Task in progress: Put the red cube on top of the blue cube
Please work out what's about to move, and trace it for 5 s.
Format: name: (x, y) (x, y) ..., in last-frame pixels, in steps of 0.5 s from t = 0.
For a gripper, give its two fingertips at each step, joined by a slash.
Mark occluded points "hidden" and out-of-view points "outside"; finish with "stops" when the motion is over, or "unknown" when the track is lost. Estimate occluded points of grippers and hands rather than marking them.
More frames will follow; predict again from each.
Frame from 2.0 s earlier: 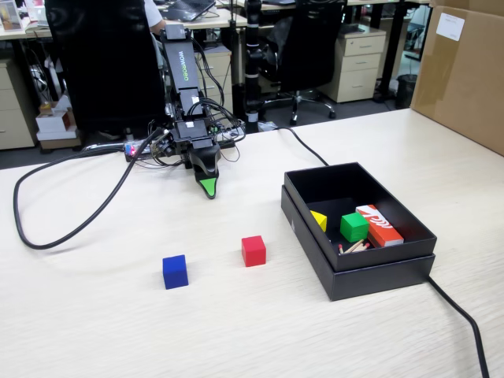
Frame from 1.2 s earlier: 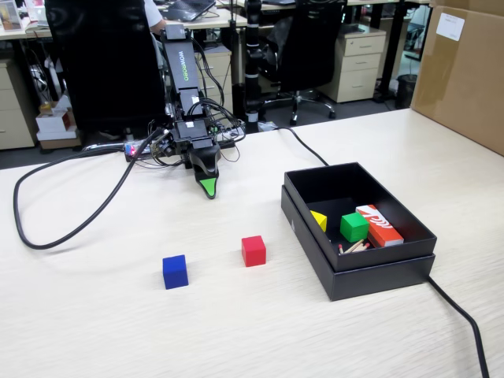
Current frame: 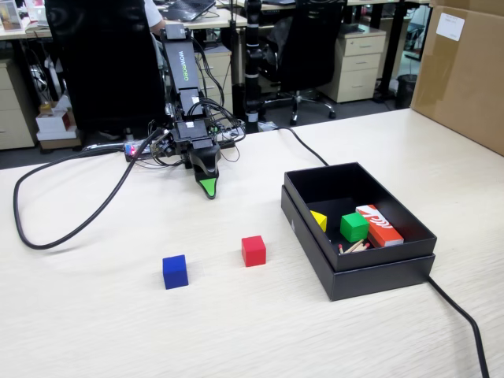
black robot gripper: (212, 198)/(211, 176) (212, 198)/(211, 176) (211, 198)/(213, 180) (220, 178)/(225, 169) (240, 187)/(250, 182) (246, 220)/(256, 223) (249, 238)/(260, 248) (250, 242)/(261, 256) (250, 243)/(261, 259) (248, 243)/(255, 258) (246, 243)/(249, 257)

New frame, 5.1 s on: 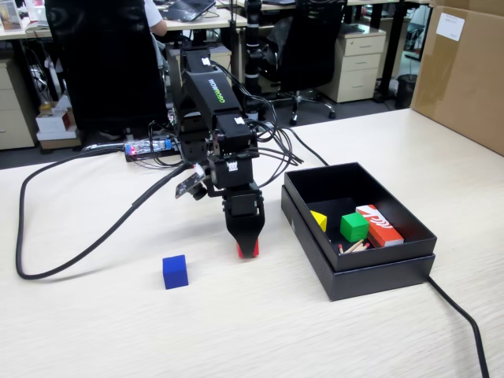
red cube: (247, 244) (216, 225) (187, 213) (169, 233) (170, 240) (174, 243) (174, 245) (173, 246) (173, 254) (173, 260) (173, 260)
black robot gripper: (246, 243)/(247, 257) (214, 225)/(214, 238) (186, 216)/(184, 227) (168, 235)/(165, 247) (170, 242)/(166, 254) (173, 244)/(169, 257) (173, 246)/(169, 259) (172, 247)/(169, 261) (172, 246)/(169, 261) (176, 244)/(174, 261) (200, 222)/(202, 233)

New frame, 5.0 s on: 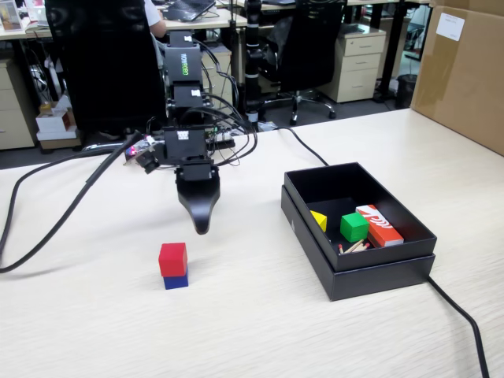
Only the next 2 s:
black robot gripper: (200, 222)/(202, 233) (215, 210)/(221, 206) (217, 205)/(221, 193) (215, 202)/(217, 183) (213, 200)/(215, 177)

